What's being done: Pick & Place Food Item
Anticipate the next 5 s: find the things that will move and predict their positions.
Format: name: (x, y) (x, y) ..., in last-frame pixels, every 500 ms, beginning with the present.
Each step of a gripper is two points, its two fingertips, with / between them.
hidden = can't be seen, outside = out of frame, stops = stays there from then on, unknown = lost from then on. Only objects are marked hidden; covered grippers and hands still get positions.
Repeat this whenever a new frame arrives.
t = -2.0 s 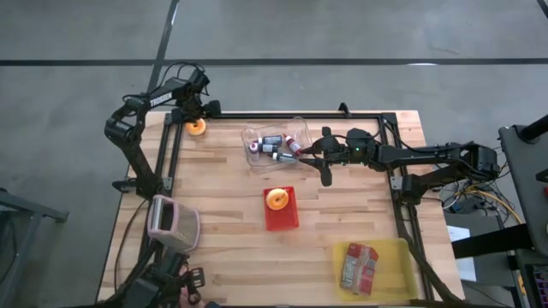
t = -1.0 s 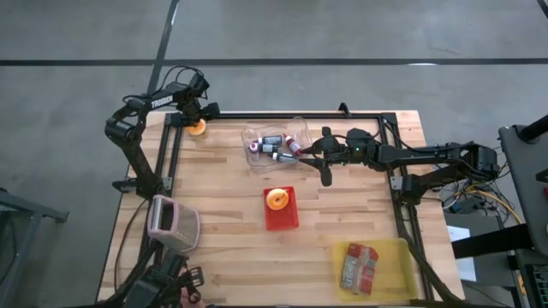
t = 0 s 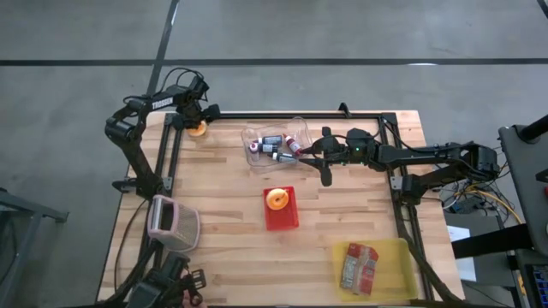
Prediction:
orange donut: (196, 127) (197, 127) (197, 127) (198, 124) (202, 121) (218, 116) (235, 111) (248, 124) (259, 141) (277, 166) (276, 179)
robot's left gripper: (199, 128)/(208, 125) (200, 128)/(207, 126) (201, 128)/(206, 127) (202, 127)/(205, 126) (203, 118)/(207, 117) (225, 102)/(229, 103) (241, 109)/(243, 109) (244, 129)/(246, 130) (261, 144)/(263, 145) (280, 169)/(284, 171) (276, 186)/(280, 188)

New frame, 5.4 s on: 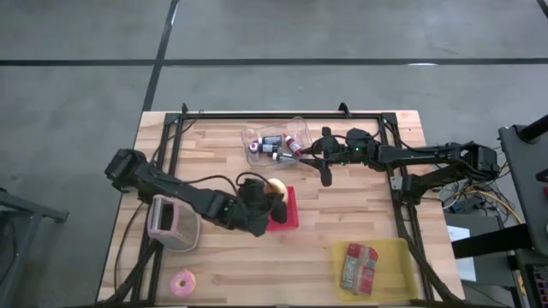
orange donut: (276, 190) (277, 196) (279, 201) (279, 205) (279, 206) stops
robot's left gripper: (280, 193)/(283, 194) (281, 199)/(285, 200) (280, 203)/(284, 204) (282, 205)/(286, 206) (281, 205)/(285, 206) (282, 210)/(287, 211) (281, 213)/(287, 214) (279, 212)/(291, 215) (279, 211)/(291, 214) (281, 191)/(293, 196) (261, 204)/(271, 214)

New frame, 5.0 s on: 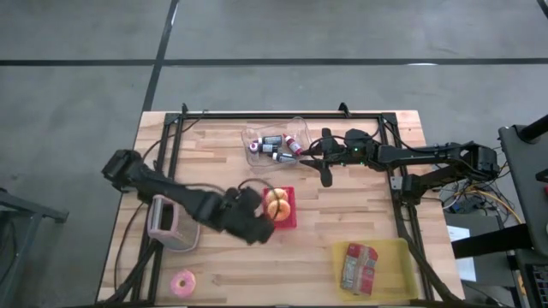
robot's left gripper: (261, 204)/(271, 214) (228, 232)/(236, 246) (220, 255)/(227, 268) (200, 274)/(209, 286) (191, 277)/(201, 288) (186, 287)/(197, 296) (183, 287)/(194, 296) (184, 285)/(194, 293) (185, 286)/(193, 292) stops

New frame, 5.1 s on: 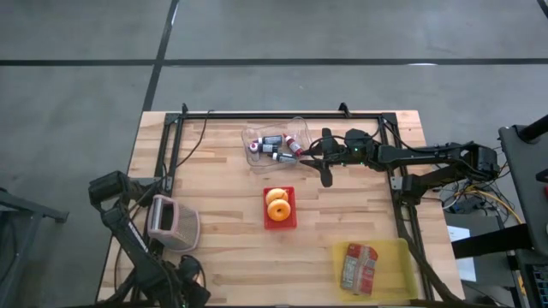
pink donut: hidden (211, 270) (229, 252) (251, 229) (272, 206) (276, 202) (275, 203) (275, 205) (276, 208) hidden hidden
robot's left gripper: (191, 287)/(196, 291) (207, 282)/(211, 287) (236, 257)/(239, 263) (257, 222)/(259, 228) (271, 209)/(274, 216) (277, 208)/(278, 215) stops

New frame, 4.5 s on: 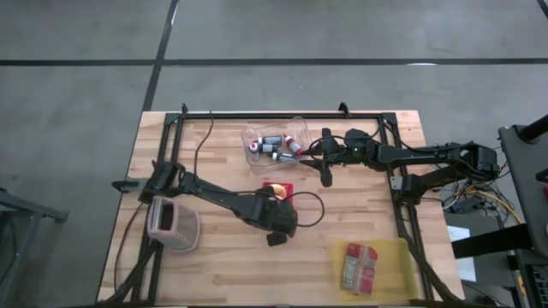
robot's left gripper: (277, 211)/(279, 217) (277, 212)/(279, 218) (276, 218)/(278, 224) (275, 218)/(277, 224) (275, 216)/(277, 226) (275, 215)/(278, 227) (274, 214)/(276, 226) (272, 211)/(275, 222) (277, 201)/(281, 213) (284, 204)/(287, 214) (295, 213)/(296, 217)

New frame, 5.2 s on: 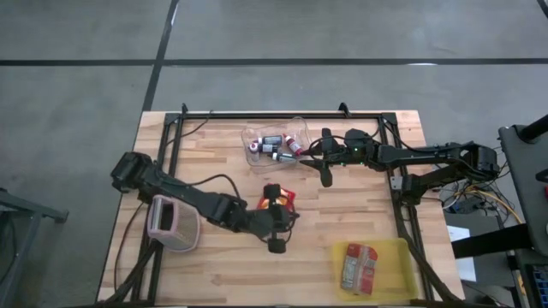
robot's left gripper: (299, 215)/(299, 215) (307, 212)/(307, 212) (276, 196)/(276, 196) (251, 191)/(251, 191) (229, 183)/(229, 183) (217, 182)/(217, 182) (211, 180)/(211, 180) (207, 183)/(207, 184) stops
robot's right gripper: (299, 161)/(300, 154) (299, 161)/(300, 154) (299, 161)/(300, 154) (299, 161)/(300, 154) (299, 161)/(300, 154) (299, 161)/(300, 154) (299, 161)/(300, 154) (299, 161)/(300, 154) (299, 161)/(300, 154) (304, 180)/(302, 174) (323, 182)/(321, 176)

